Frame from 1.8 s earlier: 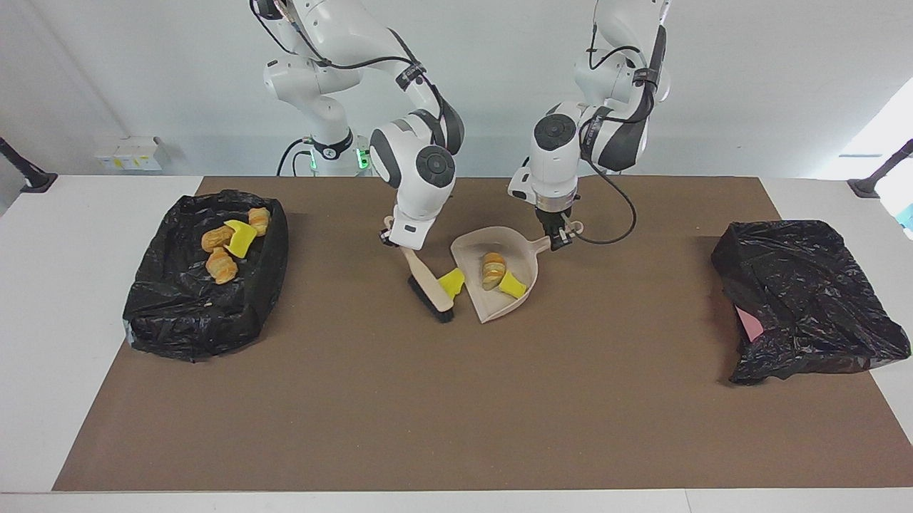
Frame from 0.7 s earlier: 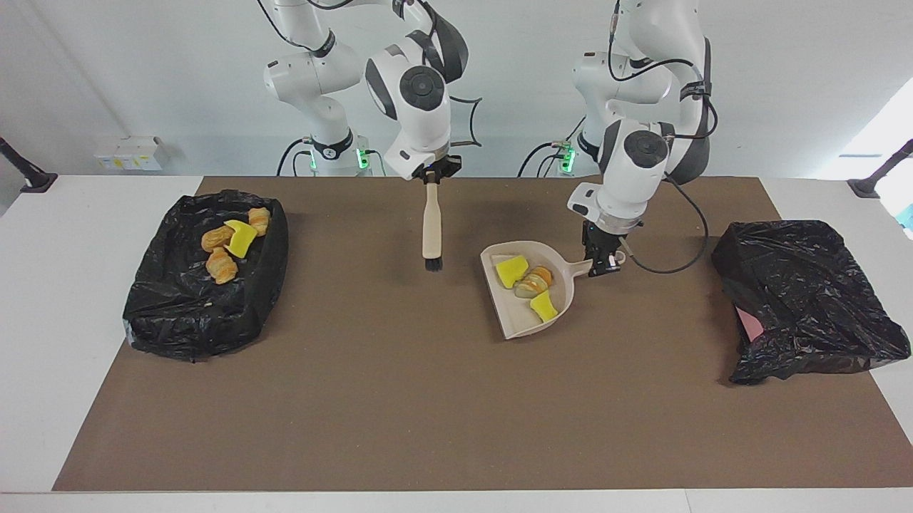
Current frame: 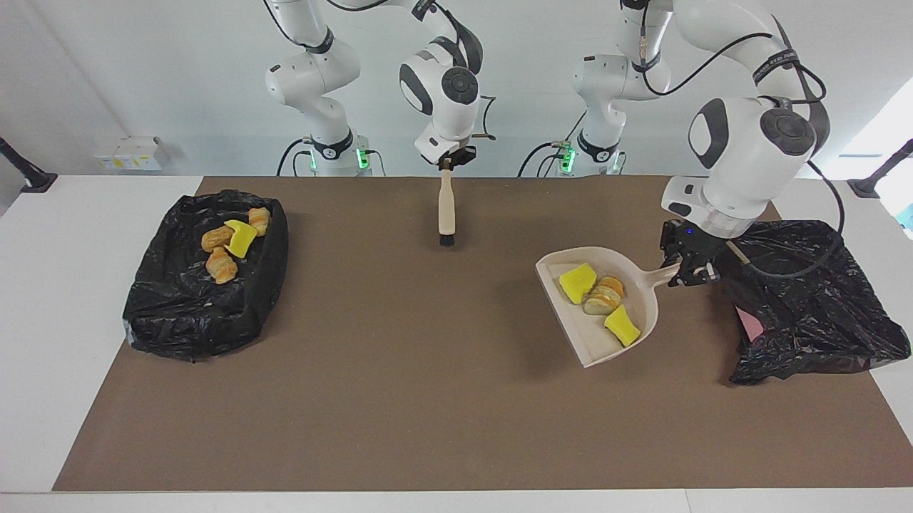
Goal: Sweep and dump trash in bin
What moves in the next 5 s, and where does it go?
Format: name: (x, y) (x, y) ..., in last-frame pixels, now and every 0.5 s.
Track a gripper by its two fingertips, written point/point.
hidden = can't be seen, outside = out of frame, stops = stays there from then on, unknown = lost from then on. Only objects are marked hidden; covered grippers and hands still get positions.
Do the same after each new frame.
beige dustpan: (602, 302) (681, 285) (755, 258) (815, 247) (852, 250) (870, 249) (876, 242) (875, 229) (856, 227) (799, 247) (731, 266)
yellow sponge piece: (576, 282) (656, 266) (731, 241) (787, 231) (813, 236) (805, 244) (790, 250) (792, 247) (792, 247) hidden hidden
bread piece: (603, 295) (681, 282) (755, 257) (815, 245) (843, 247) (823, 256) (796, 266) (795, 265) (795, 265) (795, 265) hidden
yellow and green sponge piece: (622, 326) (701, 312) (774, 282) (832, 269) (857, 274) (863, 278) (864, 276) (832, 279) (786, 295) (786, 295) hidden
robot's left gripper: (666, 272)/(674, 284) (745, 263)/(753, 275) (826, 238)/(835, 250) (900, 223)/(910, 233) outside outside outside outside outside (830, 173)/(848, 178) (744, 196)/(761, 199)
robot's right gripper: (441, 168)/(451, 168) (448, 172)/(457, 172) (445, 175)/(466, 175) (430, 202)/(467, 201) (401, 221)/(442, 222) (339, 235)/(385, 237) (246, 212)/(296, 216) (181, 172)/(233, 176) (186, 169)/(238, 173) (197, 164)/(248, 166) (204, 156)/(256, 157)

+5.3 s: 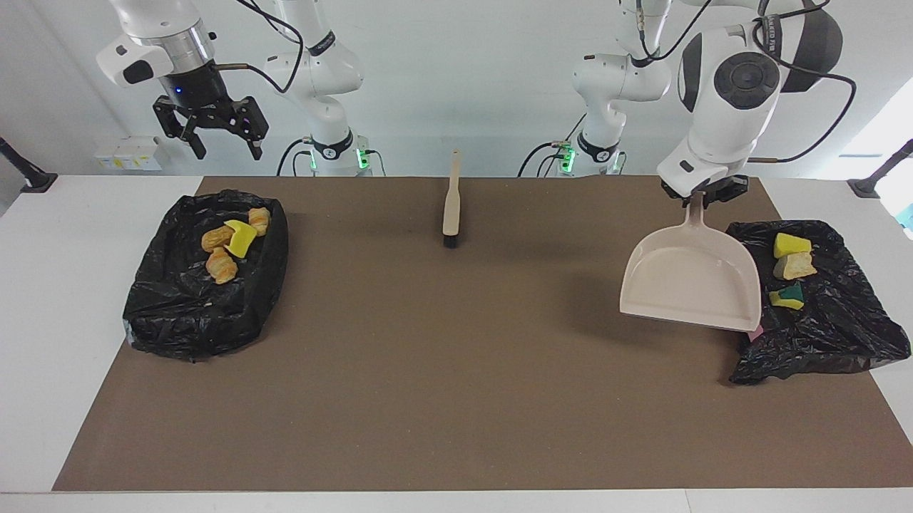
beige dustpan: (692, 272) (613, 277) (561, 287) (501, 308) (469, 317) (451, 326) stops
robot's left gripper: (685, 204)/(702, 205) (594, 215)/(610, 216) (551, 221)/(566, 223) (497, 250)/(511, 252) (470, 260)/(483, 262) (452, 273)/(465, 275) (468, 274)/(506, 274) (546, 292)/(586, 286) (621, 279)/(664, 278) (675, 247)/(720, 248) (688, 216)/(737, 217)

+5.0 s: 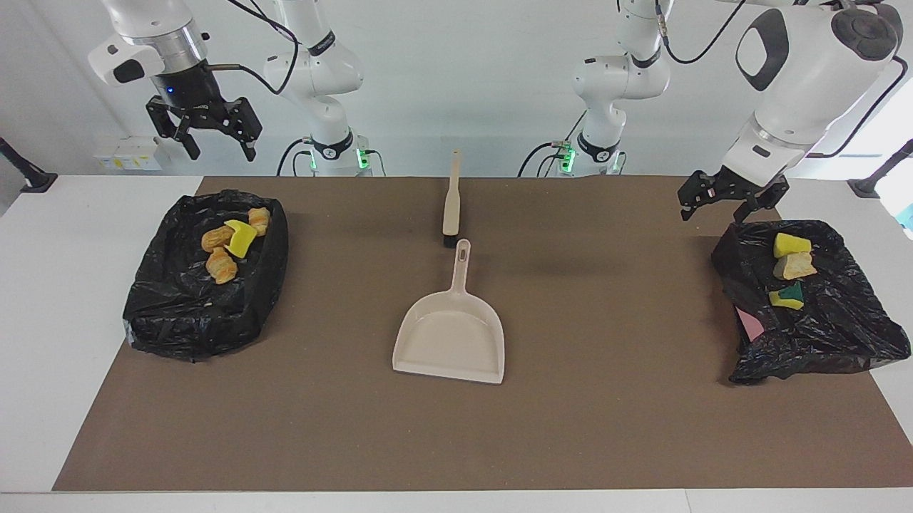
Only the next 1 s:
robot's left gripper: (687, 217)/(736, 218) (691, 195)/(741, 196) (692, 195)/(742, 196)

